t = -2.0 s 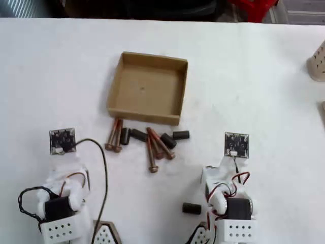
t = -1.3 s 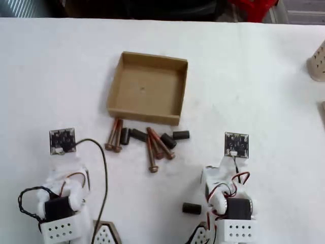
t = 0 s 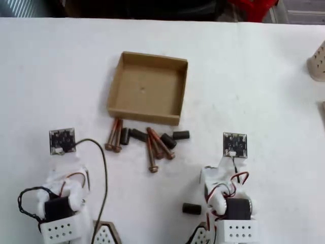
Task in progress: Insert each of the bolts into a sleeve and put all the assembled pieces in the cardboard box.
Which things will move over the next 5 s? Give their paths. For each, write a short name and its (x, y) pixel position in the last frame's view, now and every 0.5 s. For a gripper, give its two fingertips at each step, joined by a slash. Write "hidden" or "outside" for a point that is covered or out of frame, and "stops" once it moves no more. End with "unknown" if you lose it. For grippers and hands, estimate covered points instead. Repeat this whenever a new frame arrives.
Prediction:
left gripper: (71, 189)/(75, 189) (71, 189)/(75, 189) (70, 189)/(74, 188) (64, 190)/(68, 189) stops
right gripper: (222, 191)/(222, 187) (225, 191)/(225, 187) (230, 188)/(230, 181) (222, 178)/(217, 161) (209, 181)/(202, 166) (202, 194)/(196, 180) (195, 207)/(190, 193) (191, 214)/(187, 201) (192, 213)/(189, 200) (193, 209)/(192, 197) (195, 207)/(195, 193)

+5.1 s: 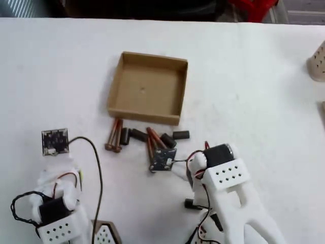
black sleeve: (193, 204) (193, 204) (193, 204) (192, 193) (191, 181) hidden hidden hidden hidden hidden hidden
left gripper: (64, 190)/(68, 190) (64, 190)/(68, 190) (64, 190)/(68, 190) (64, 190)/(68, 190) (64, 190)/(68, 190) (64, 190)/(68, 190) (64, 190)/(68, 190) (64, 190)/(68, 190) (58, 168)/(62, 167) (76, 151)/(81, 152) (114, 149)/(119, 152)
right gripper: (196, 206)/(196, 193) (195, 208)/(192, 196) (194, 209)/(193, 199) (193, 197)/(192, 188) (194, 190)/(193, 181) (196, 195)/(196, 186) (194, 194)/(194, 185) (199, 187)/(200, 179) (214, 173)/(219, 166) (224, 167)/(230, 160) (227, 166)/(234, 160)

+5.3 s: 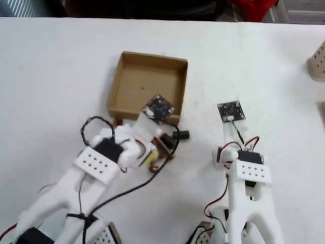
rusty bolt: (151, 154) (151, 154) (154, 152) (155, 152) (156, 152) (154, 153) (150, 155) (149, 154) (149, 154) (116, 145) (45, 138)
rusty bolt: (155, 144) (155, 144) (156, 143) (158, 142) (161, 141) stops
rusty bolt: (162, 145) (162, 145) (165, 144) (167, 142) (170, 141) stops
black sleeve: (168, 141) (168, 141) (169, 140) (171, 138) (173, 136) stops
left gripper: (137, 147)/(142, 151) (140, 147)/(149, 152) (142, 145)/(155, 150) (146, 144)/(159, 149) (150, 144)/(163, 148) (149, 150)/(160, 155) (145, 152)/(156, 156) (145, 150)/(153, 154) (147, 151)/(152, 155) (113, 145)/(119, 146) (42, 139)/(47, 136)

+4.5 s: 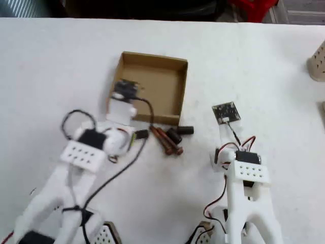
rusty bolt: (116, 145) (45, 138) (37, 145) (34, 148) (34, 148) hidden hidden hidden hidden hidden hidden
left gripper: (113, 145)/(119, 146) (42, 139)/(47, 136) (34, 147)/(39, 143) (28, 149)/(36, 146) (24, 149)/(35, 146) (27, 155)/(41, 158) (28, 156)/(40, 162) (28, 155)/(39, 163) (31, 157)/(41, 164) (37, 143)/(48, 147) (41, 133)/(52, 138)

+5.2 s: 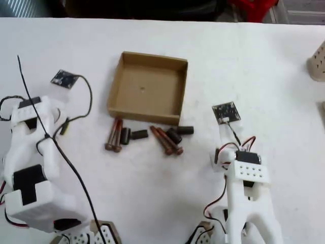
left gripper: (43, 130)/(54, 134) (42, 126)/(57, 132) (40, 111)/(53, 116) (37, 103)/(50, 107) (38, 105)/(47, 111) (40, 106)/(47, 111) (41, 107)/(46, 110) (40, 106)/(45, 107) (43, 108)/(49, 108) (50, 111)/(55, 110) (54, 115)/(60, 114)

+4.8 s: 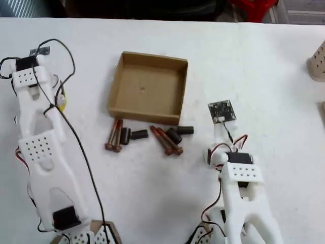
black sleeve: hidden hidden hidden hidden hidden hidden hidden (149, 119) (145, 128) (138, 132) (129, 136)
rusty bolt: hidden hidden (67, 139) (68, 147) (69, 156) stops
left gripper: (50, 111)/(55, 110) (61, 121)/(67, 120) (62, 129)/(69, 128) (66, 137)/(72, 138) (70, 145)/(76, 147) stops
right gripper: (222, 166)/(230, 160) (222, 166)/(230, 160) (222, 166)/(230, 160) (215, 160)/(222, 154) (207, 154)/(215, 148) (184, 141)/(192, 136) (161, 129)/(170, 123) (142, 121)/(151, 115) (137, 130)/(148, 124) (131, 135)/(141, 129) (123, 139)/(132, 131)

